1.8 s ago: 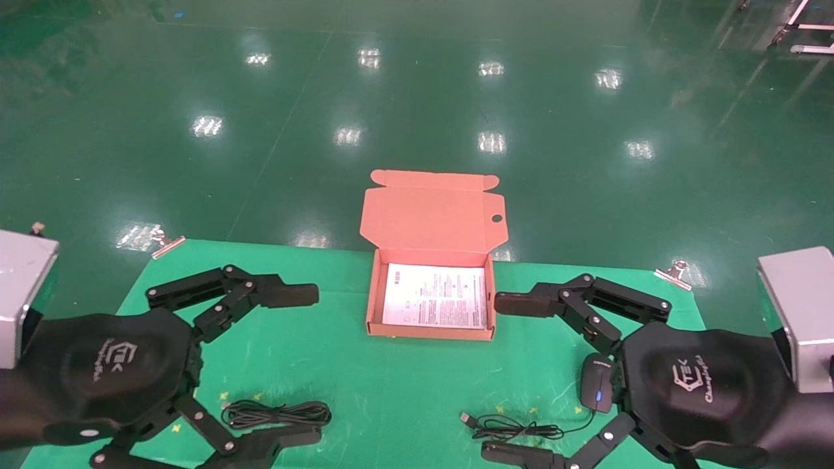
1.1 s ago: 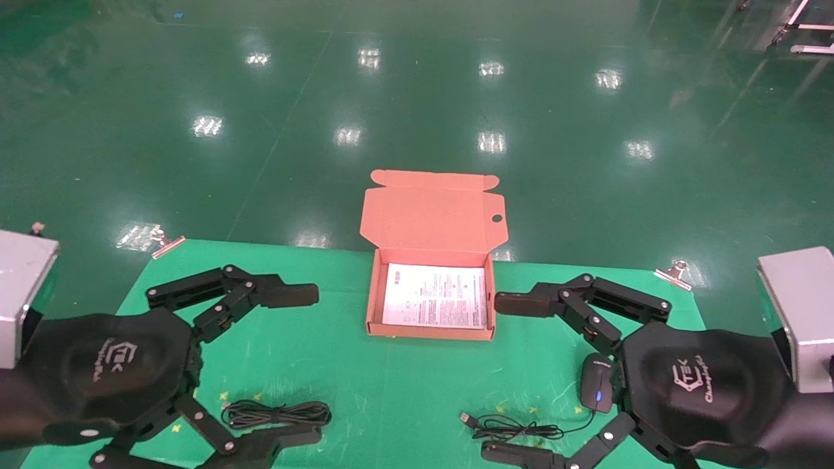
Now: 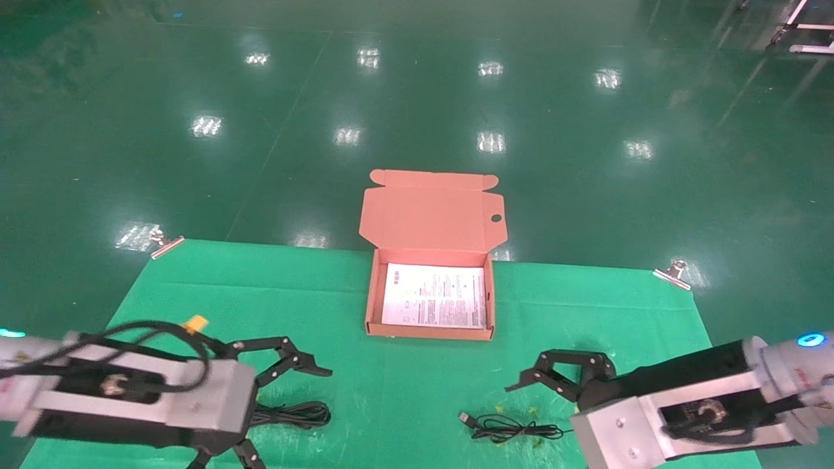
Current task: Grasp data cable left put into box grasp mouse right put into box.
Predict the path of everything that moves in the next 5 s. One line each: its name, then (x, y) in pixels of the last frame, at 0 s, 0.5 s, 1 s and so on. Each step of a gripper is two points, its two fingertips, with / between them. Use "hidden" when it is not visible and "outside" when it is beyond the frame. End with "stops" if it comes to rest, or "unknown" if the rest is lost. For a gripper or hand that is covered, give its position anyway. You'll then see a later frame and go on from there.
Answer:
black coiled data cable: (276, 414) (276, 414) (276, 414) (276, 414) (276, 414) (276, 414) (276, 414) (278, 411) (279, 409) (254, 327) (287, 226)
black wired mouse: (597, 382) (597, 382) (597, 382) (597, 382) (597, 382) (597, 382) (597, 382) (597, 382) (597, 382) (602, 319) (522, 233)
robot's left gripper: outside/(324, 388) (271, 452)/(295, 389) (251, 451)/(272, 395) (263, 442)/(272, 389) (261, 441)/(268, 390) (259, 441)/(267, 391) (262, 438)/(268, 395) (266, 427)/(269, 406) (263, 410)/(264, 402) (251, 313)/(252, 306) (285, 203)/(284, 196)
robot's right gripper: outside/(509, 405) (573, 465)/(537, 403) (560, 462)/(532, 406) (543, 466)/(525, 410) (549, 457)/(532, 405) (550, 451)/(534, 400) (548, 448)/(533, 405) (542, 438)/(534, 416) (545, 410)/(543, 404) (550, 250)/(550, 247) (479, 121)/(479, 117)

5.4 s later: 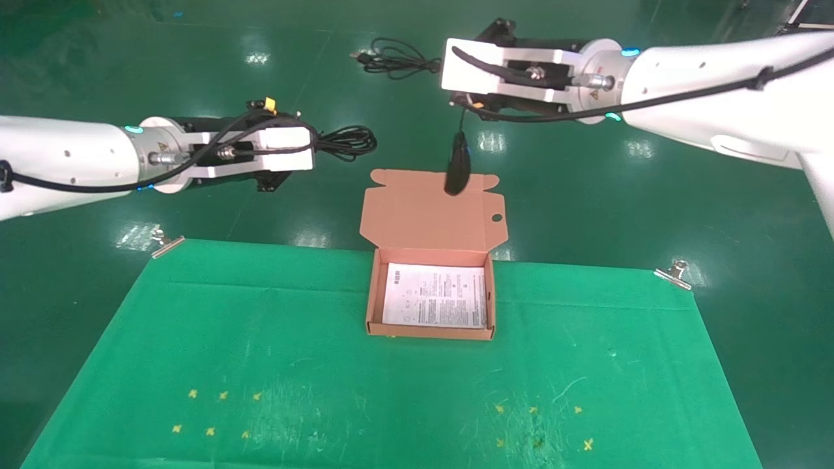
black coiled data cable: (314, 145) (303, 169) (282, 202) (257, 220) (258, 219) (258, 219) (266, 224) (302, 237) (372, 257) (434, 276) (439, 281)
black wired mouse: (457, 164) (450, 179) (448, 219) (441, 251) (413, 284) (411, 304) (418, 311) stops
robot's left gripper: (300, 160)/(299, 152) (294, 173)/(294, 166) (267, 215)/(267, 208) (245, 231)/(245, 224) (244, 231)/(244, 225) (244, 231)/(244, 225) (249, 234)/(249, 227) (288, 251)/(288, 244) (361, 261)/(361, 255) (412, 278)/(413, 272) (418, 283)/(419, 276)
robot's right gripper: (447, 79)/(448, 75) (440, 100)/(440, 96) (428, 146)/(428, 143) (418, 193)/(418, 190) (394, 232)/(395, 229) (416, 265)/(417, 263) (434, 282)/(435, 279) (465, 264)/(469, 254) (537, 236)/(547, 210) (583, 237)/(603, 190) (596, 232)/(621, 178)

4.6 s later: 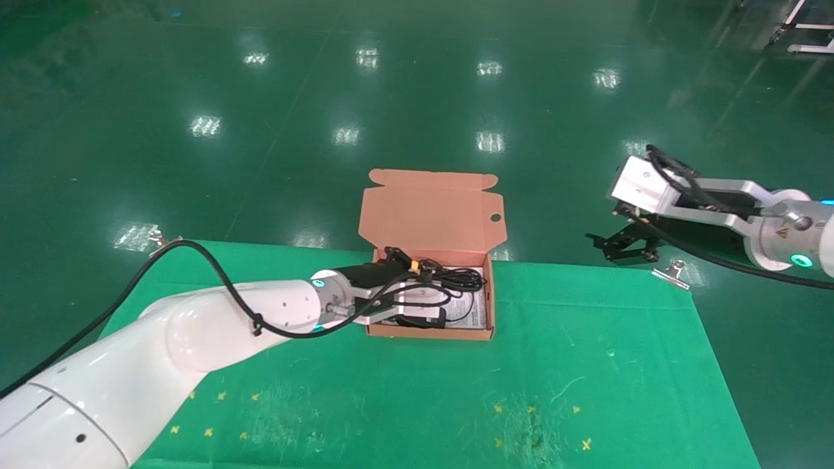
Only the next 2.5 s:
black coiled data cable: (439, 279) (439, 281) (426, 296) stops
robot's left gripper: (416, 281)/(417, 274) (418, 283)/(419, 276) (410, 273)/(412, 255) (370, 185)/(364, 148) (369, 222)/(350, 177) (376, 261)/(351, 214)
robot's right gripper: (588, 236)/(610, 186) (596, 232)/(621, 178) (596, 222)/(622, 167) (606, 172)/(636, 112) (575, 236)/(601, 182) (526, 307)/(549, 253)

